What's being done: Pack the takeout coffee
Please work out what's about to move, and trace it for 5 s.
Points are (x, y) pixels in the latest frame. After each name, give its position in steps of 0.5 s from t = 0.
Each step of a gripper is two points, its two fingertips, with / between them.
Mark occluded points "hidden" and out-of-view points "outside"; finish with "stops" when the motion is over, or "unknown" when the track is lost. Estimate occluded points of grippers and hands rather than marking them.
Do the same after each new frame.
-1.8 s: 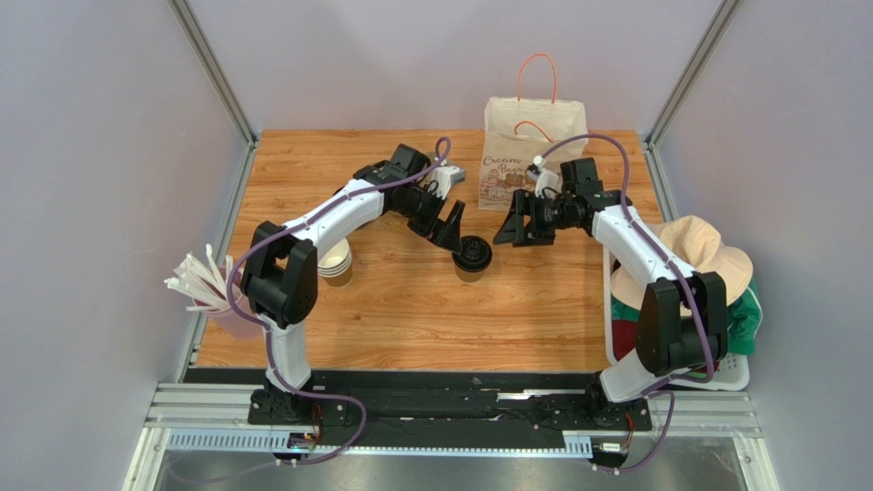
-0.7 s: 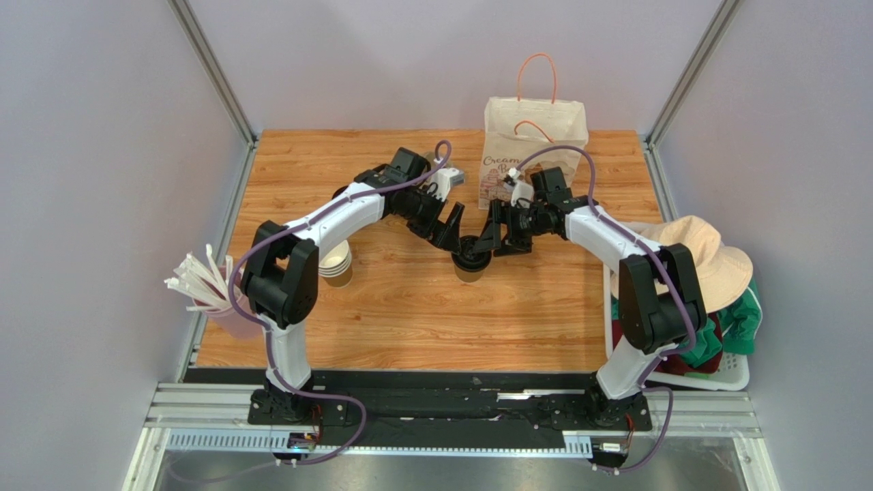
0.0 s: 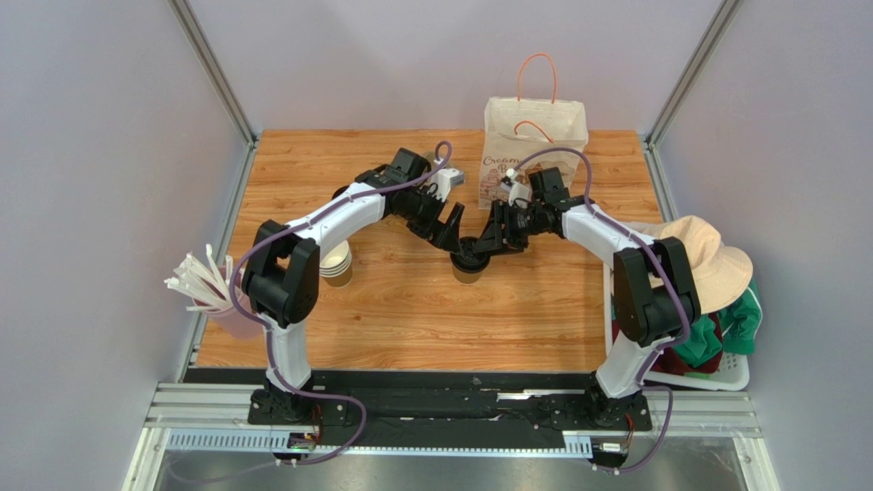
robot's left gripper: (438, 238)/(460, 252) (440, 241)/(460, 253) (443, 245)/(462, 257) (446, 247)/(463, 257) (446, 245)/(463, 256) (438, 239)/(456, 249) (425, 239)/(439, 246) (427, 245)/(438, 250) (430, 254)/(440, 259) (436, 257)/(439, 259) (427, 276)/(427, 276)

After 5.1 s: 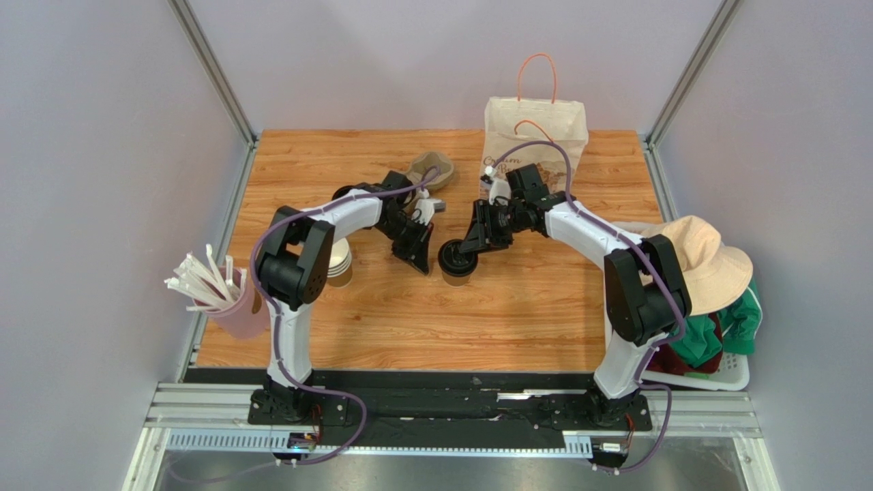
brown coffee cup with black lid: (457, 261) (453, 263) (457, 274) (465, 279) stops
robot's left gripper: (427, 272)/(427, 272) (430, 252)/(430, 252) (434, 248)/(434, 248) (435, 254)/(435, 254) (449, 261)/(449, 261) (446, 264)/(450, 265) (441, 272)/(444, 273) stops
robot's right gripper: (460, 251)/(470, 252) (456, 251)/(464, 251) (457, 263)/(464, 259) (466, 269)/(470, 263) stops

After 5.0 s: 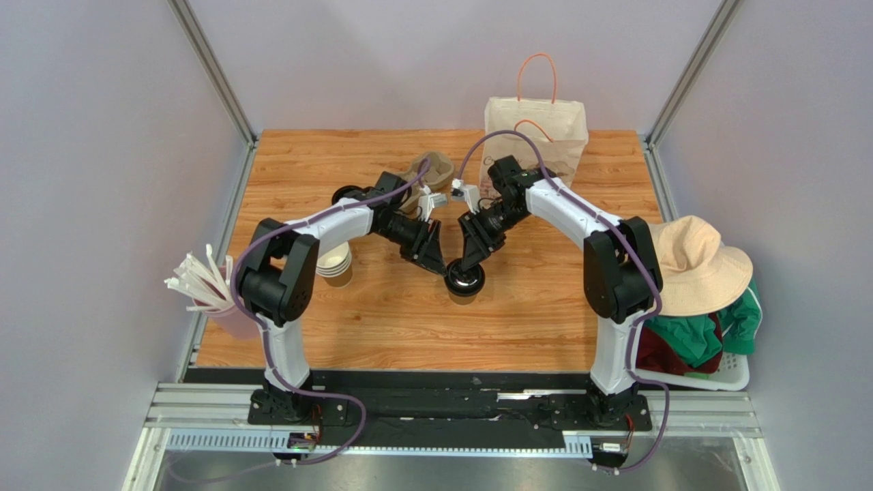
brown coffee cup with black lid: (464, 281) (465, 278) (465, 277) (465, 277) (465, 278) (463, 283) (464, 284) (460, 293) (468, 297) stops
robot's left gripper: (440, 272)/(447, 274) (438, 267)/(445, 270) (433, 255)/(440, 258) (439, 245)/(446, 248) (445, 249)/(452, 253) (447, 261)/(454, 266) (445, 264)/(451, 269) (441, 269)/(447, 274) (439, 271)/(445, 276) (437, 249)/(444, 254) (433, 249)/(440, 254)
robot's right gripper: (464, 268)/(470, 263) (462, 260)/(473, 250) (471, 252)/(485, 241) (483, 264)/(498, 262) (472, 274)/(485, 273) (470, 275)/(477, 275) (466, 267)/(475, 265) (462, 257)/(476, 252) (469, 255)/(483, 247) (480, 260)/(494, 249) (502, 308)/(512, 294)

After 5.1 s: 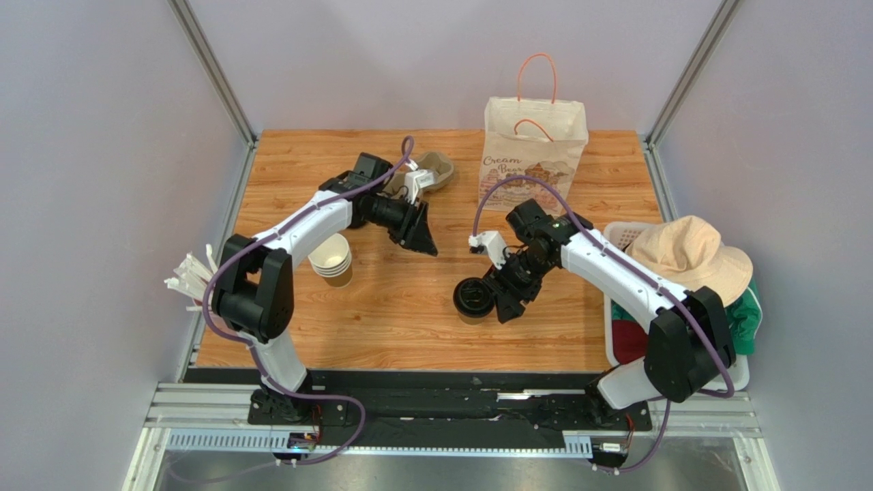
brown coffee cup with black lid: (473, 300) (469, 296) (453, 272) (441, 255) (440, 257) (437, 259) (436, 259) (434, 259) (435, 253) (445, 231) (450, 234)
robot's left gripper: (430, 248)/(436, 252) (400, 224)/(410, 230) (386, 204)/(398, 213) (385, 205)/(397, 214) (382, 206)/(395, 214) (382, 207)/(395, 215) (380, 207)/(393, 215) (381, 206)/(393, 214) (382, 209)/(394, 216) (393, 217)/(402, 220) (410, 216)/(419, 218)
robot's right gripper: (500, 321)/(510, 305) (485, 319)/(497, 301) (476, 288)/(489, 271) (445, 241)/(465, 223) (427, 245)/(449, 232) (441, 279)/(463, 263) (430, 271)/(453, 255) (428, 274)/(447, 259) (435, 269)/(449, 254) (454, 252)/(464, 229) (458, 257)/(468, 233)

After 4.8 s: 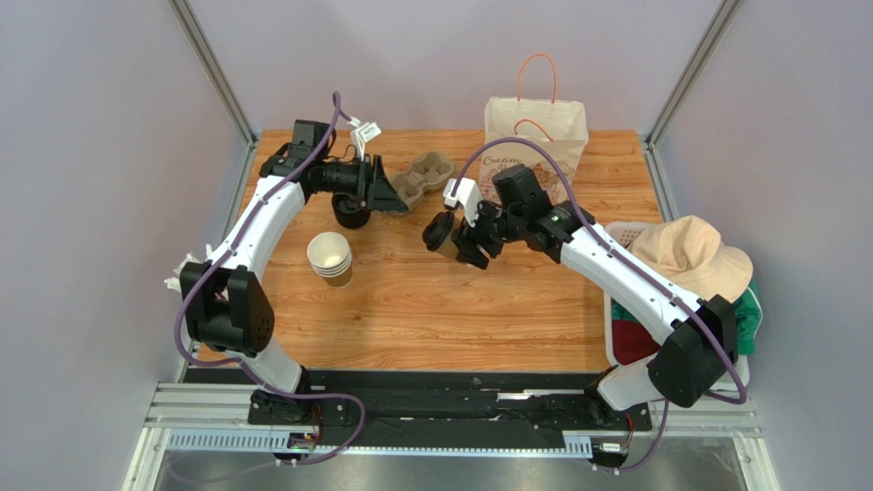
brown coffee cup with black lid: (449, 236) (451, 232) (453, 232) (449, 236) (449, 237) (449, 238) (446, 238) (440, 248) (450, 263) stops
robot's left gripper: (400, 207)/(409, 209) (417, 225)/(425, 225) (421, 232)/(428, 229) (423, 232)/(429, 229) (426, 233)/(430, 231) (430, 234)/(430, 233) (429, 230)/(429, 230) (414, 234)/(414, 234) (439, 245)/(439, 245) (441, 249)/(441, 249) (439, 246)/(448, 253)
robot's right gripper: (458, 258)/(467, 234) (461, 253)/(472, 229) (461, 252)/(472, 227) (457, 257)/(468, 232) (457, 258)/(468, 233) (457, 259)/(468, 234) (456, 264)/(472, 226) (488, 240)/(511, 204) (520, 224)/(551, 188) (526, 227)/(559, 192) (525, 229)/(557, 194)

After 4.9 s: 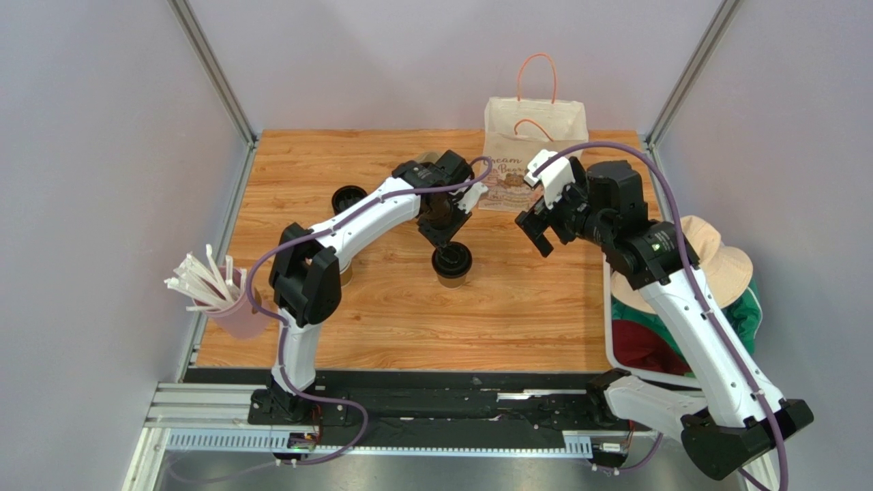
robot's left gripper: (440, 247)/(444, 251) (444, 234)/(458, 246) (392, 200)/(413, 209) (409, 216)/(427, 226) (416, 222)/(434, 231) (420, 227)/(437, 235) (421, 232)/(438, 240) (413, 218)/(431, 226) (438, 227)/(454, 239) (435, 232)/(452, 245) (433, 236)/(450, 250)
robot's right gripper: (526, 229)/(558, 194) (521, 227)/(553, 192) (498, 238)/(521, 205) (463, 298)/(468, 267) (460, 311)/(464, 285) (456, 299)/(463, 272) (462, 272)/(474, 247) (476, 249)/(492, 243) (468, 259)/(483, 259) stops

